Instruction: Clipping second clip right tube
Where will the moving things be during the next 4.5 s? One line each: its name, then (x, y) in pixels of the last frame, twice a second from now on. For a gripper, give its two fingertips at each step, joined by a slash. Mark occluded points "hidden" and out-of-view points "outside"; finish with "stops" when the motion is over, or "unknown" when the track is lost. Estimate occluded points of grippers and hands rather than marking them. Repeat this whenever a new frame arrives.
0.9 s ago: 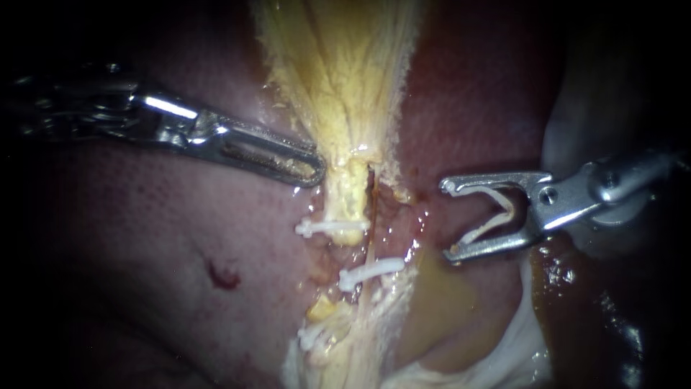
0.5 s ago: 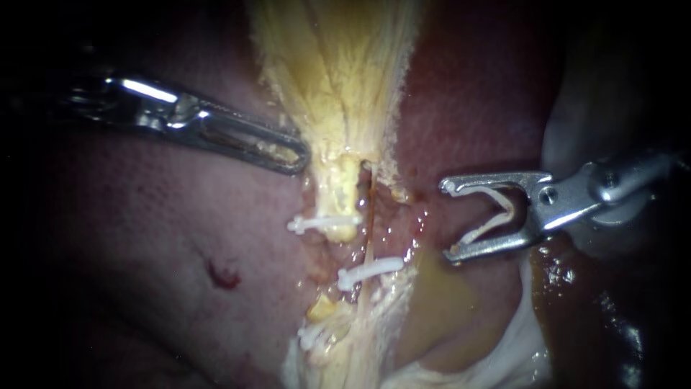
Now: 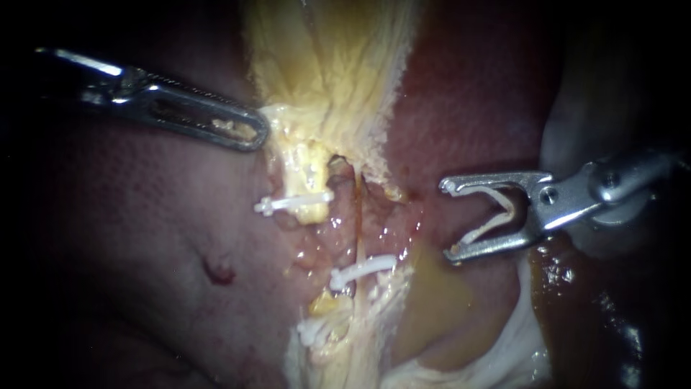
white surgical clip: (484, 215) (450, 229) (414, 235) (383, 244) (369, 264) (369, 286) (371, 290) (373, 287) (376, 283) (380, 282)
thin reddish artery: (357, 223) (357, 223) (359, 223) (359, 224) (360, 225) (361, 229) (364, 230) (368, 230) (372, 229) (376, 229)
right gripper: (443, 185)/(447, 257) (408, 200)/(412, 272) (380, 211)/(380, 275) (350, 224)/(351, 284) (328, 245)/(337, 305) (323, 266)/(338, 327) (325, 270)/(341, 330) (328, 278)/(340, 314) (332, 287)/(339, 303) (336, 289)/(341, 301)

